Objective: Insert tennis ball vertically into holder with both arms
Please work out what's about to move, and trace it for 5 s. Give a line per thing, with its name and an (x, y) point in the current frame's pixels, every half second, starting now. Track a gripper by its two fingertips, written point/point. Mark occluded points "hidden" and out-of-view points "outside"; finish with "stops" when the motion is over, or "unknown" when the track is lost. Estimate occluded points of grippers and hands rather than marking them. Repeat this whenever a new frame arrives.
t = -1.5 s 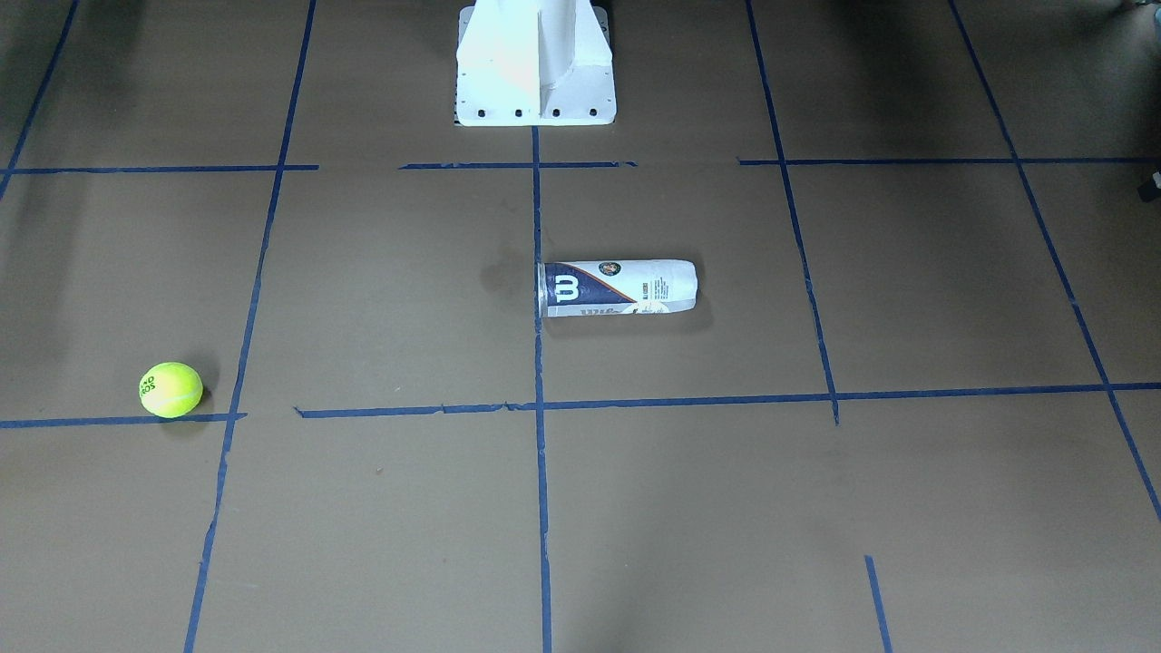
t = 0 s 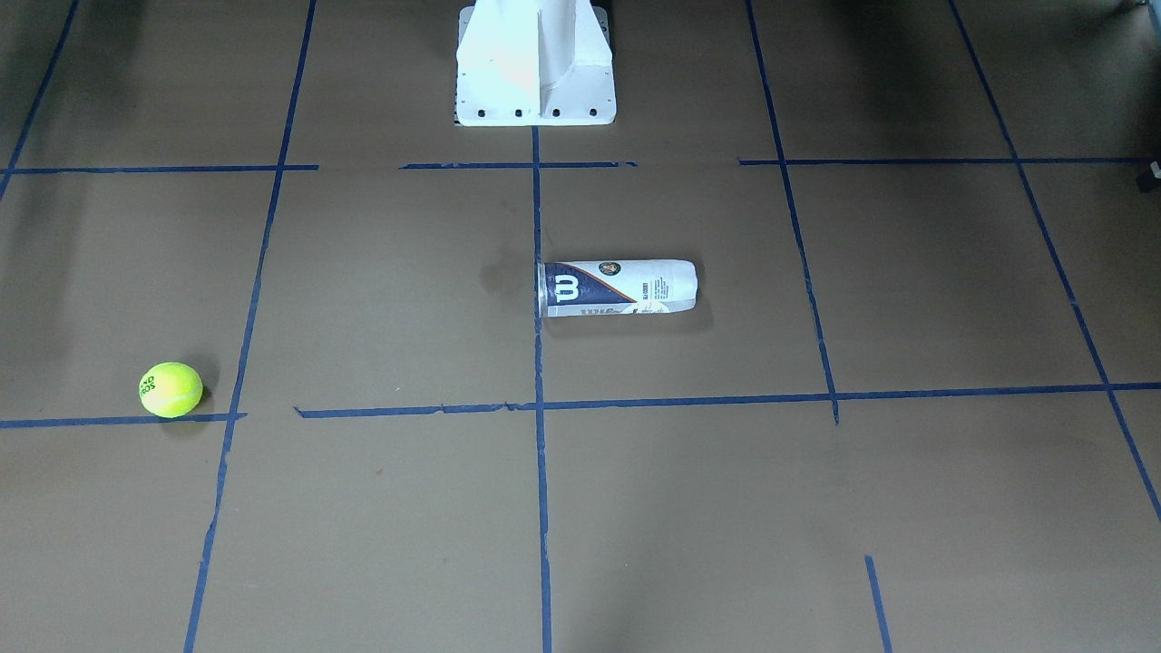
robot's left gripper: outside/(1145, 188) outside/(1142, 188) outside/(1140, 188) (1153, 218)/(1092, 200) (962, 269)/(907, 226) (765, 274)/(723, 218) (634, 272)/(605, 219) (590, 287)/(567, 234) (567, 321)/(553, 269) (560, 299)/(551, 251) (555, 297)/(548, 249)

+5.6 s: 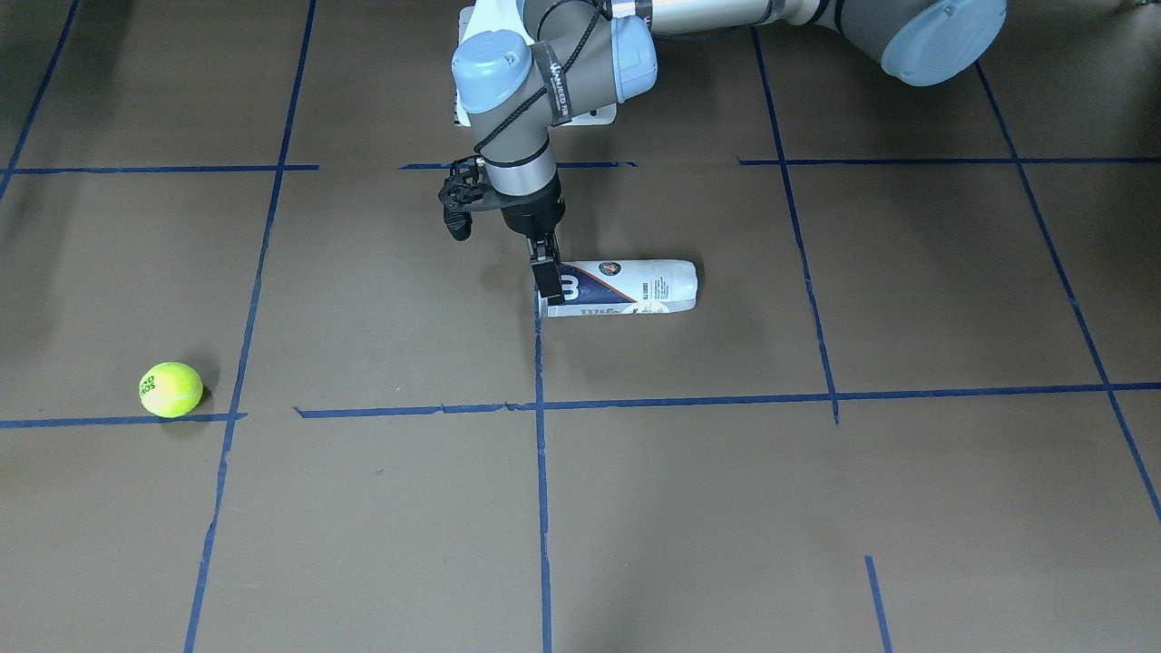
clear Wilson tennis ball can: (619, 287) (619, 288) (620, 288) (620, 290) (596, 280) (557, 265) (518, 249) (489, 223) (469, 204) stops
robot's left gripper: (558, 305)/(552, 259) (562, 317)/(556, 271) (563, 317)/(558, 272) (566, 321)/(561, 276) (567, 319)/(563, 286) (540, 313)/(538, 289) (469, 261)/(463, 235) (456, 227)/(441, 198) (456, 212)/(440, 179) stops
robot's right gripper: outside outside outside outside outside outside outside outside (86, 368)/(14, 377) (194, 412)/(123, 415) (192, 402)/(124, 403)

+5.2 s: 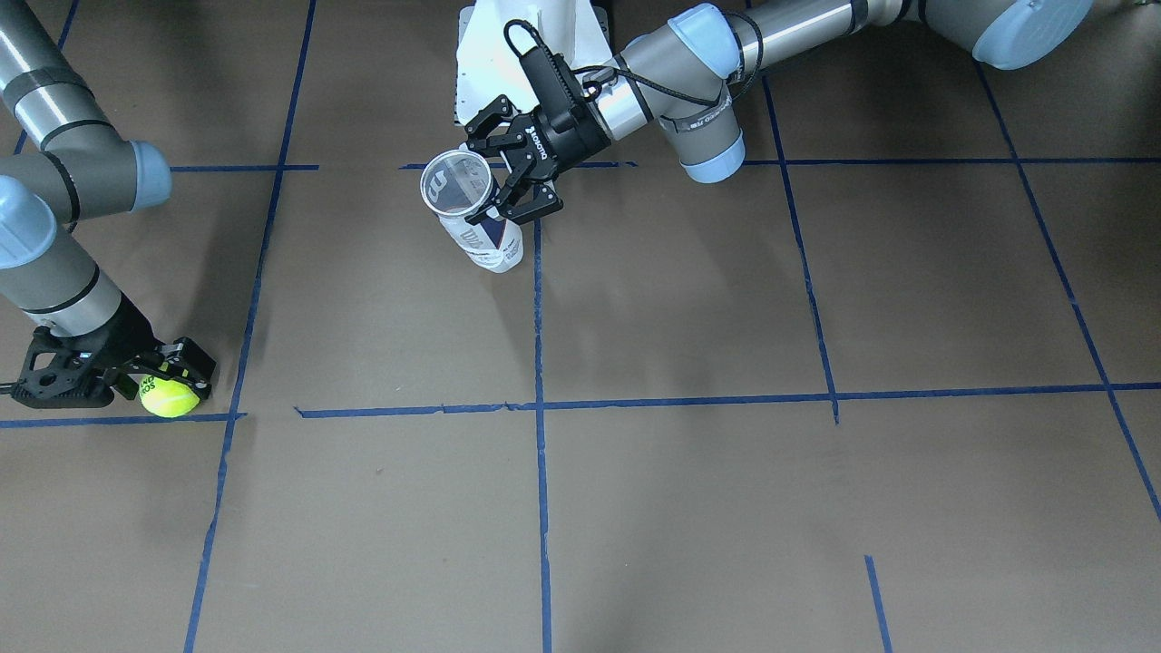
clear Wilson tennis ball can: (473, 212) (480, 211) (487, 209) (496, 215) (505, 225) (512, 232) stops
yellow tennis ball: (171, 388) (179, 378) (187, 368) (247, 312) (336, 231) (408, 171) (441, 165) (468, 186) (493, 224) (518, 261) (521, 267)
robot's left gripper: (462, 218)/(446, 184) (464, 220)/(448, 185) (479, 218)/(463, 183) (490, 215)/(476, 179) (499, 223)/(486, 188) (506, 231)/(492, 192) (512, 236)/(494, 188) stops
robot's right gripper: (206, 396)/(138, 397) (214, 393)/(157, 395) (217, 387)/(167, 392) (289, 293)/(236, 296) (389, 207)/(337, 212) (450, 172)/(398, 179) (474, 166)/(421, 172) (509, 175)/(456, 180) (534, 177)/(482, 182) (547, 173)/(484, 179) (491, 180)/(415, 181)

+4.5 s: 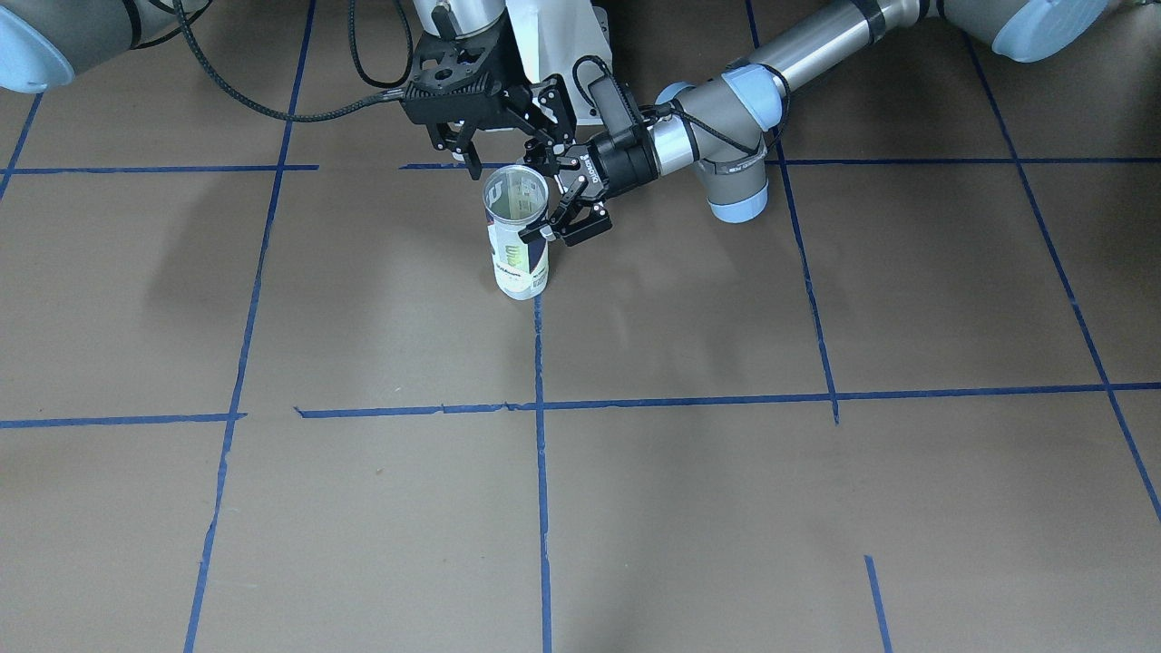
robot's right gripper: (548, 171)/(483, 177) (471, 187)/(395, 187) (178, 330)/(87, 326) outside outside outside outside outside (46, 467)/outside (339, 261)/(290, 267) (514, 167)/(464, 174)

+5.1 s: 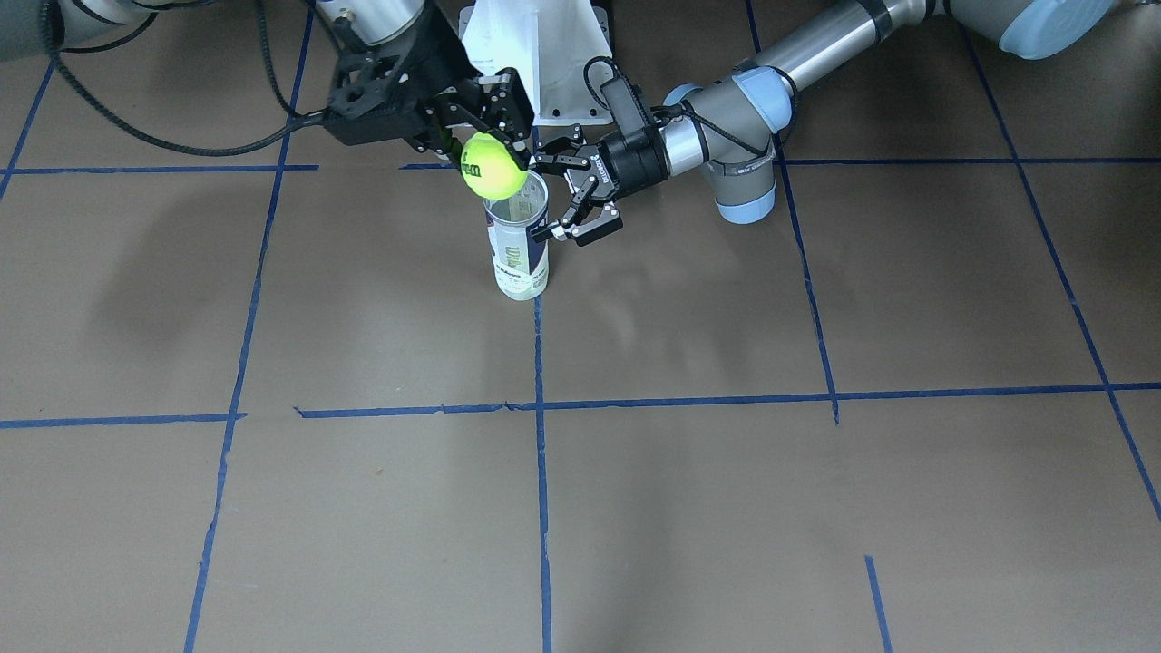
yellow tennis ball: (493, 165) (513, 167) (519, 218) (520, 237) stops
robot's left gripper: (529, 237)/(509, 187) (529, 237)/(509, 187) (529, 235)/(510, 185) (551, 237)/(530, 185) (593, 230)/(570, 178) (667, 263)/(626, 206) (743, 327)/(686, 274) (901, 410)/(827, 370) outside/(1091, 388) outside outside
robot's right gripper: (521, 165)/(470, 172) (540, 168)/(490, 173) (545, 165)/(480, 172) (546, 165)/(475, 173) (497, 203)/(423, 208) (341, 285)/(265, 280) (127, 367)/(28, 366) outside outside outside outside

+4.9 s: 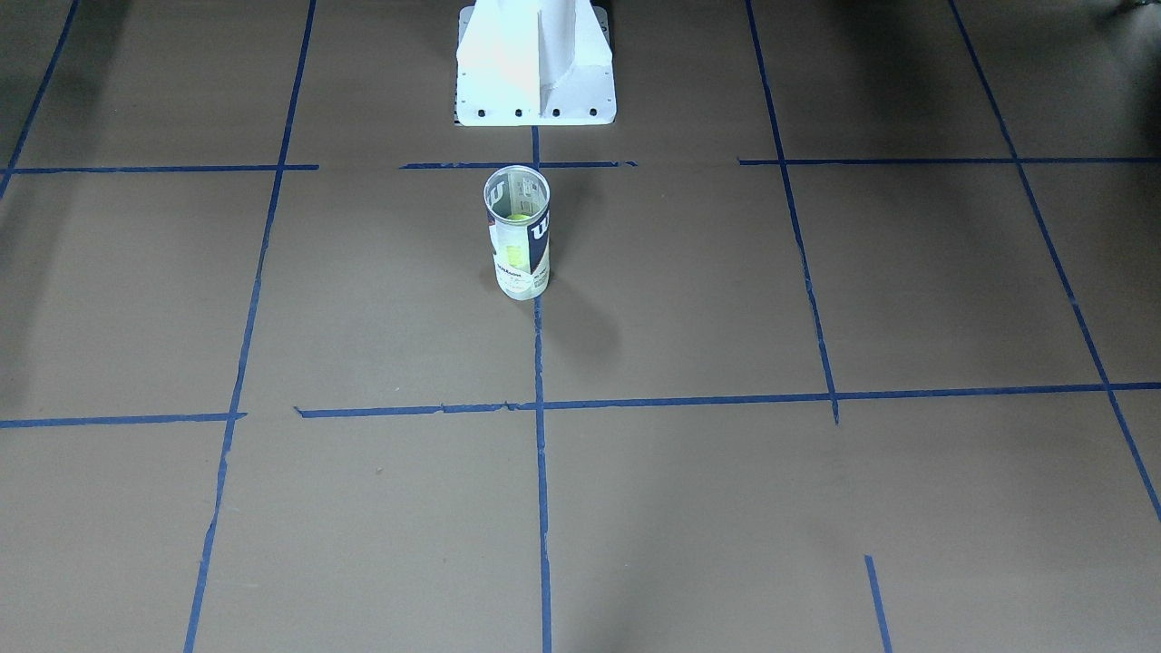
robot's left gripper: outside outside outside outside outside/(1151, 192) outside/(1150, 192) outside/(1150, 192) outside/(1151, 193) outside/(1155, 198) outside outside

